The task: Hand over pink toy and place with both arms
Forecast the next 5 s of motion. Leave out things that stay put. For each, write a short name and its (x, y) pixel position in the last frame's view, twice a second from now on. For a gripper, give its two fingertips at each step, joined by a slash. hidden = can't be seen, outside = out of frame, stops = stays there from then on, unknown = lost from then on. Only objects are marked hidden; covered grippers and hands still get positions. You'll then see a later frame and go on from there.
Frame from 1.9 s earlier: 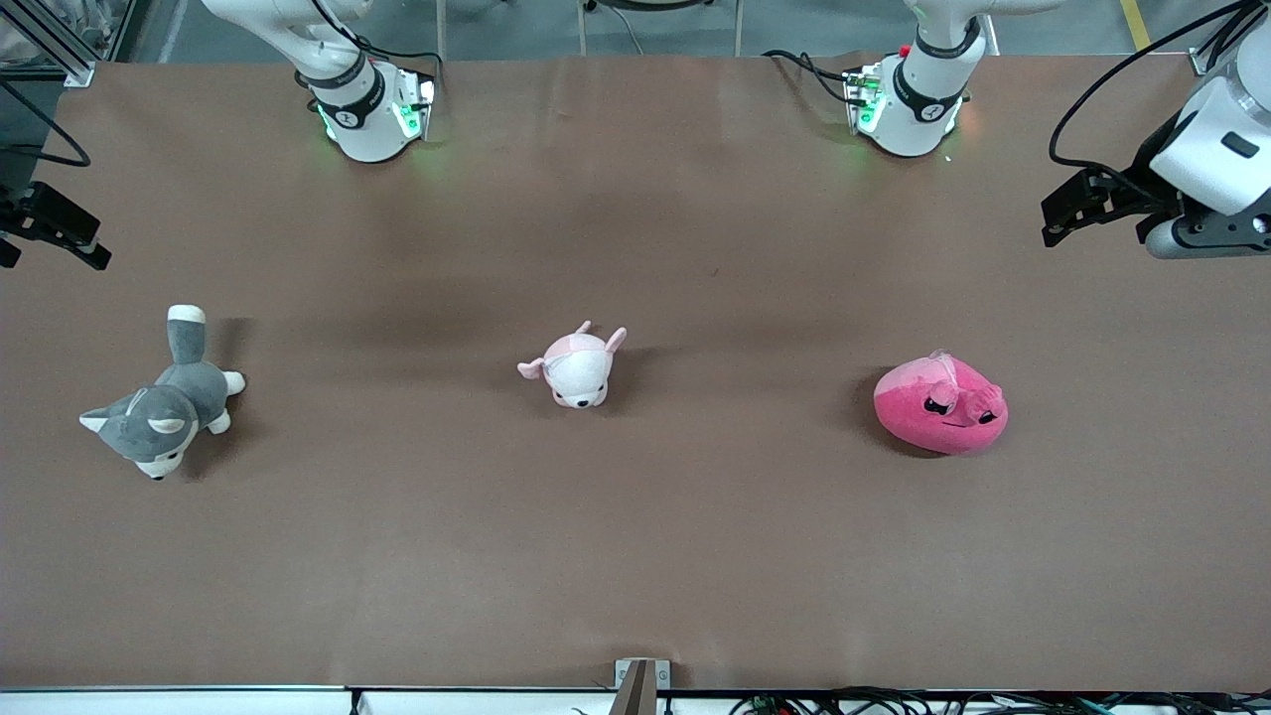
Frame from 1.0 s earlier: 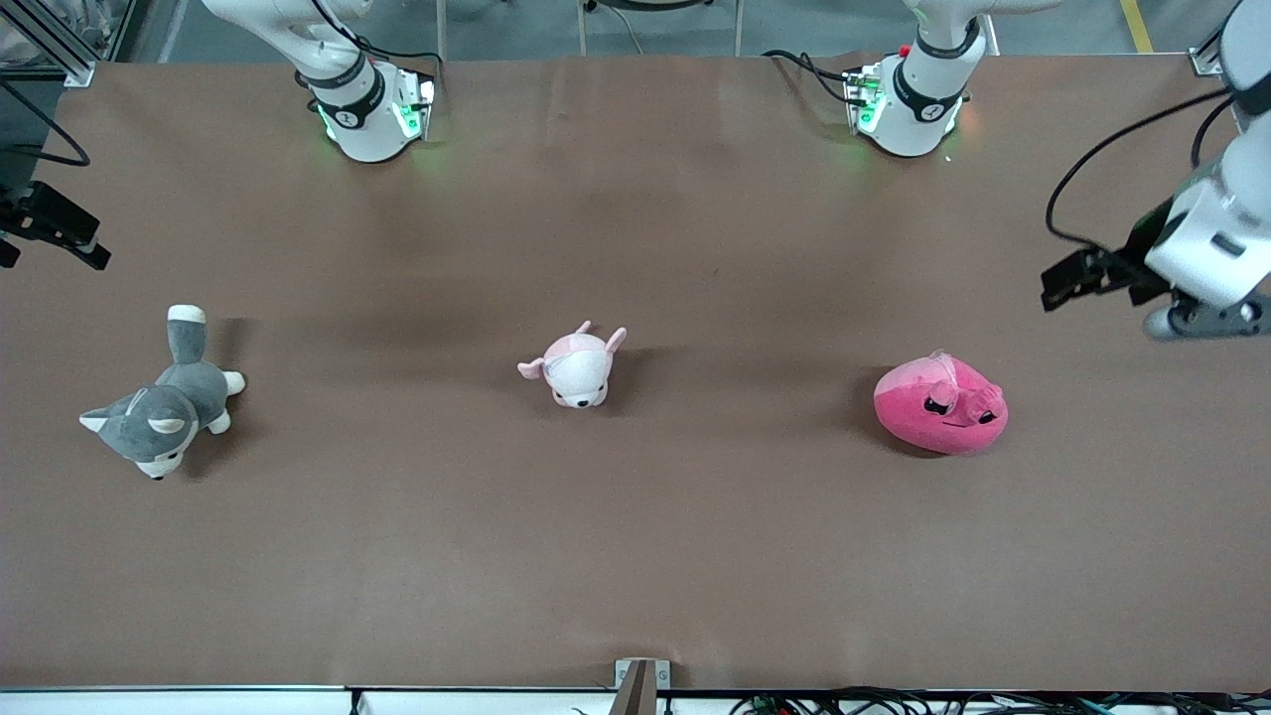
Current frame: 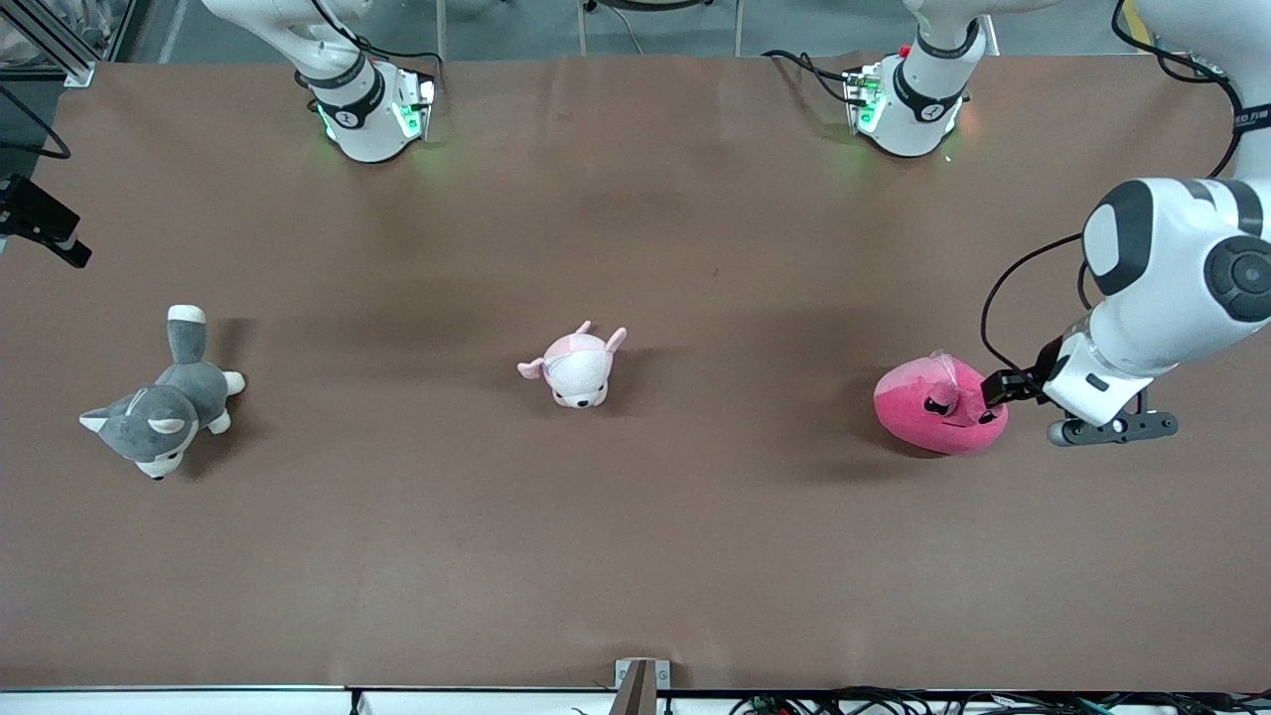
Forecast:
bright pink round plush toy: (941, 403) (941, 403) (948, 407) (945, 379) (886, 352) (776, 307) (666, 280) (536, 271) (502, 272) (491, 273) (504, 268)
robot's left gripper: (988, 404)/(1036, 399) (983, 406)/(1014, 402) (993, 405)/(997, 404) (998, 367)/(1002, 367) (925, 317)/(929, 317) (799, 262)/(804, 262) (681, 236)/(686, 236) (541, 227)/(545, 226) (500, 235)/(504, 234) (489, 236)/(492, 235) (488, 236)/(491, 234)
robot's right gripper: outside/(80, 262) outside/(68, 261) outside/(66, 262) outside/(67, 278) (14, 287)/(93, 294) (101, 293)/(160, 289) (243, 278)/(281, 272) (337, 263)/(371, 254) (378, 266)/(410, 257) (409, 262)/(443, 252) (429, 269)/(447, 265)

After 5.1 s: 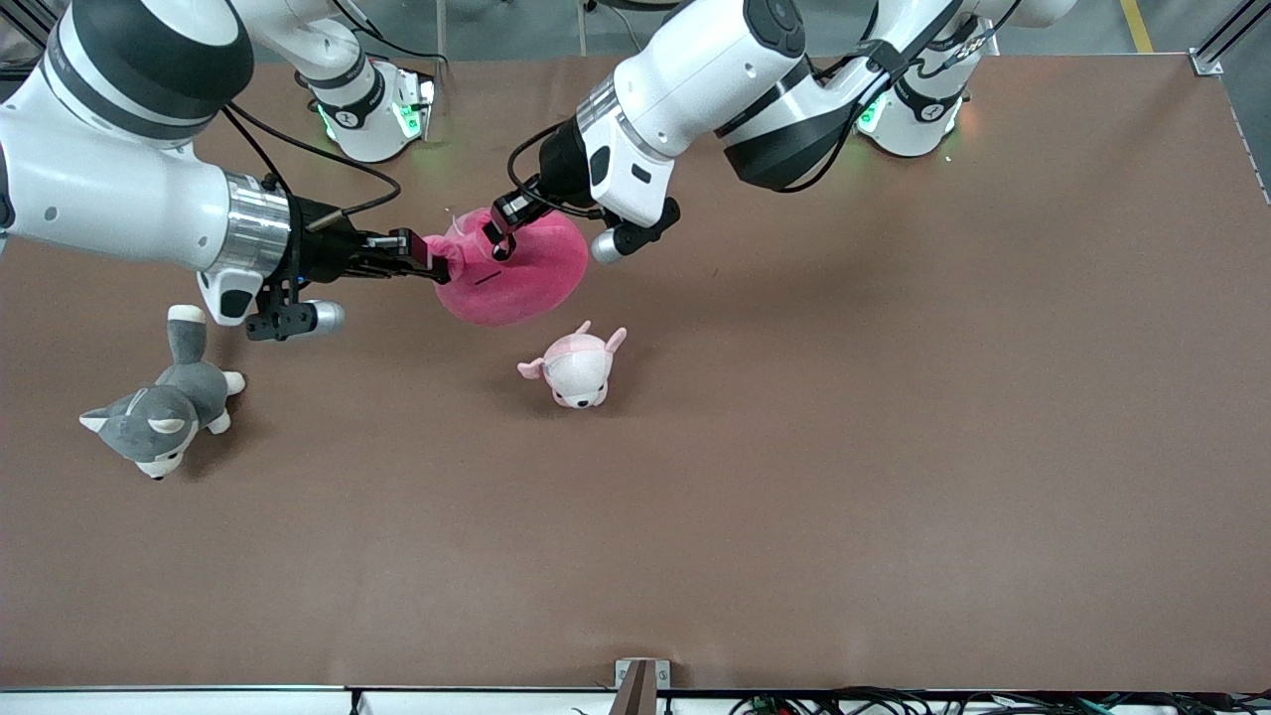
bright pink round plush toy: (508, 268) (445, 304) (446, 305) (408, 350) (384, 374) (369, 385) (370, 386) (362, 390) stops
robot's left gripper: (488, 236)/(491, 234) (475, 240)/(503, 226) (480, 255)/(532, 233) (620, 344)/(676, 317) (810, 371)/(878, 349) (942, 333)/(1025, 319) (1031, 259)/(1123, 256) (1044, 237)/(1132, 232) (1042, 235)/(1127, 231) (1047, 238)/(1133, 234) (1049, 241)/(1136, 237)
robot's right gripper: (437, 270)/(446, 267) (440, 267)/(444, 266) (378, 291)/(382, 290) (339, 350)/(342, 350) (328, 376)/(331, 377) (328, 382)/(331, 383) (326, 384)/(329, 384) (291, 391)/(306, 395) (177, 393)/(224, 393) (70, 349)/(133, 350) (4, 343)/(77, 347)

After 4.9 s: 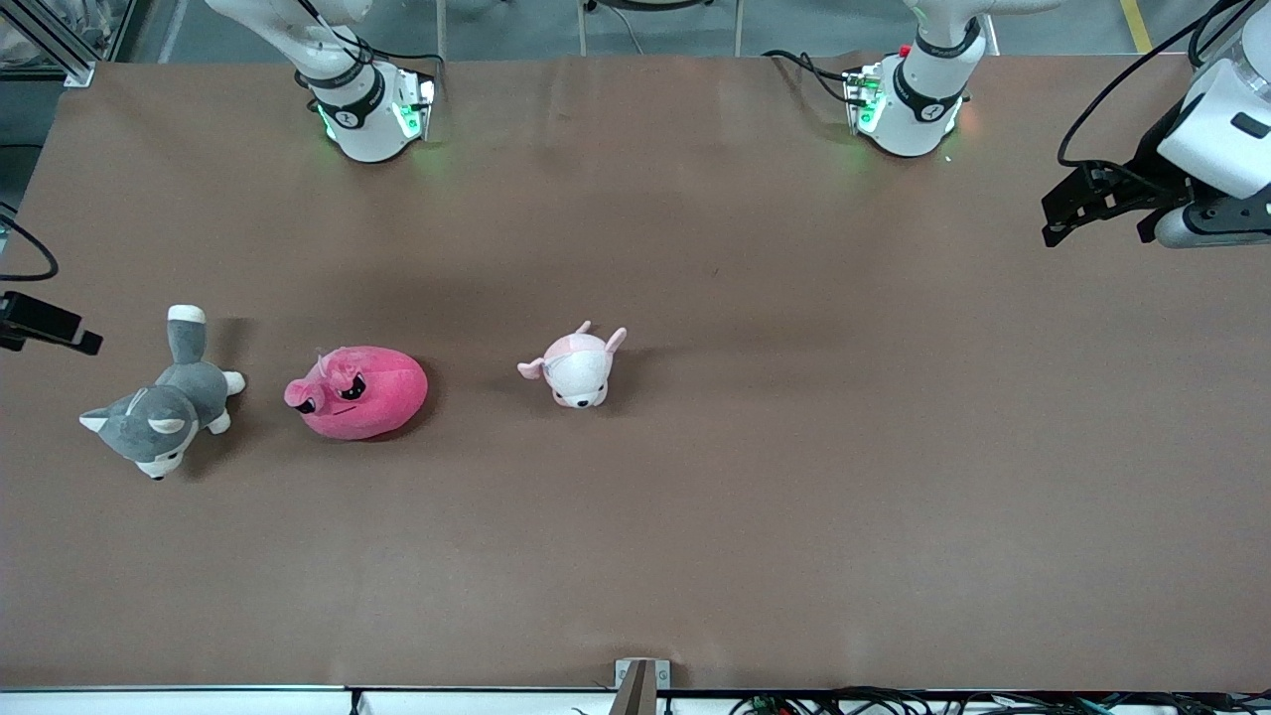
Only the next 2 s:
robot's left gripper: (1049, 241)/(1136, 237) (1066, 244)/(1152, 237) (1067, 236)/(1153, 229) (1067, 225)/(1153, 218) (1068, 222)/(1154, 215)
robot's right gripper: (25, 343)/(95, 347) outside/(64, 337) outside/(59, 299) outside/(75, 267) (17, 253)/(99, 256)

